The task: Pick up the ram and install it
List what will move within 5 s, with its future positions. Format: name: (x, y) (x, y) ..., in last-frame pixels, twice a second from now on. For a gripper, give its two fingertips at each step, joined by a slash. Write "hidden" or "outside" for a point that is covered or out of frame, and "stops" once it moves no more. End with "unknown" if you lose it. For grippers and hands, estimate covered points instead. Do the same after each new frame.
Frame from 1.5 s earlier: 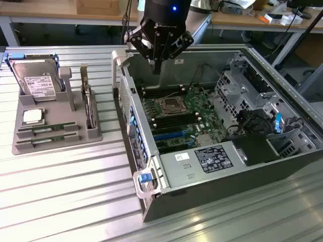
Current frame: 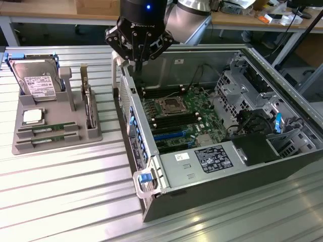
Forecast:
gripper: (137, 73)/(137, 73) (130, 73)/(130, 73) (121, 74)/(121, 74) (114, 74)/(114, 74) (109, 75)/(109, 75) (104, 75)/(103, 75) (99, 75)/(99, 75) (94, 76)/(94, 76) (87, 76)/(87, 76) (81, 76)/(80, 76) (75, 77)/(75, 77)

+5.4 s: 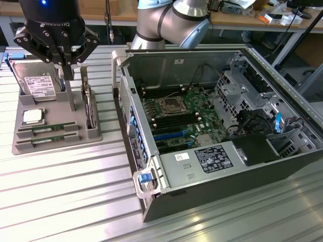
gripper: (70, 77)/(70, 77) (64, 78)/(64, 78) (60, 78)/(60, 78) (54, 78)/(54, 78) (50, 79)/(50, 79) (45, 79)/(45, 79) (42, 79)/(42, 79) (35, 80)/(35, 80) (29, 80)/(29, 80) (26, 80)/(26, 80) (21, 81)/(21, 81)

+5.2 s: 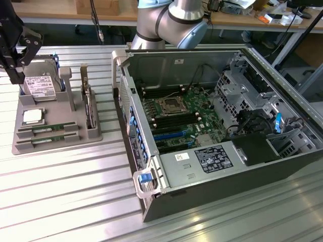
gripper: (20, 81)/(20, 81) (14, 81)/(14, 81) (9, 82)/(8, 82) (1, 82)/(1, 82) outside outside outside outside outside (1, 85)/(1, 85) (21, 87)/(21, 87)

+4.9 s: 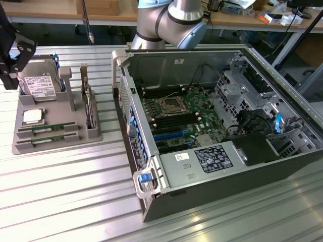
gripper: (18, 86)/(18, 86) (36, 87)/(36, 87) stops

